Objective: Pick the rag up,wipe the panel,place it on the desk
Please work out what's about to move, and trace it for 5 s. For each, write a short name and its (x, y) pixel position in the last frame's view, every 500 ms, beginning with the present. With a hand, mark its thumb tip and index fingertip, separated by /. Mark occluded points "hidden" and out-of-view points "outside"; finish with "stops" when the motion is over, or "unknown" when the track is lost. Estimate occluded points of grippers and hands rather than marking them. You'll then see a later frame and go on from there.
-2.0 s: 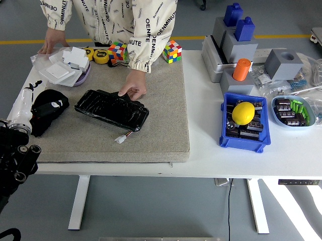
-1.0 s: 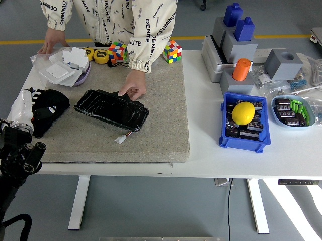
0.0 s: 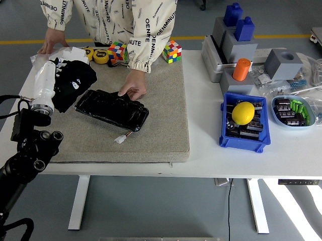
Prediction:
black rag: (72, 84) (77, 93) (84, 97) (103, 104) (121, 113) (129, 117) (112, 111) (86, 100) (72, 98) (96, 103) (124, 115)
white and black robot hand: (82, 80)/(69, 64) (87, 89)/(77, 73) (94, 93)/(86, 77) (114, 102)/(107, 84) (132, 114)/(127, 94) (140, 117)/(136, 97) (122, 110)/(116, 91) (94, 97)/(84, 80) (81, 94)/(69, 79) (106, 100)/(96, 83) (136, 115)/(130, 95)

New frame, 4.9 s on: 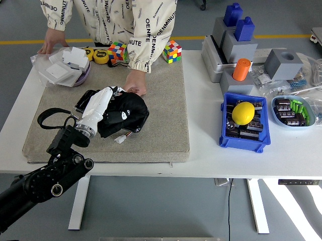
black rag: (121, 113) (138, 122) (119, 112) (92, 102) (74, 98) (82, 101) (112, 109) (138, 122) (131, 117) (108, 106) (84, 99)
white and black robot hand: (132, 113)/(126, 93) (151, 123)/(147, 103) (130, 111)/(124, 92) (102, 98)/(92, 81) (84, 94)/(72, 78) (92, 97)/(81, 80) (122, 106)/(114, 88) (150, 123)/(146, 103) (142, 116)/(138, 97) (118, 103)/(109, 86) (93, 95)/(81, 79)

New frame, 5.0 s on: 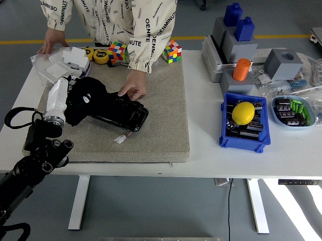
black rag: (84, 99) (65, 103) (53, 108) (52, 112) stops
white and black robot hand: (93, 95)/(81, 79) (74, 99)/(60, 84) (63, 102)/(44, 86) (63, 96)/(35, 79) (46, 79)/(20, 68) (27, 69)/(5, 62) (19, 65)/(1, 58) (18, 62)/(1, 56) (20, 60)/(2, 54) (23, 62)/(5, 55) (25, 70)/(8, 63)

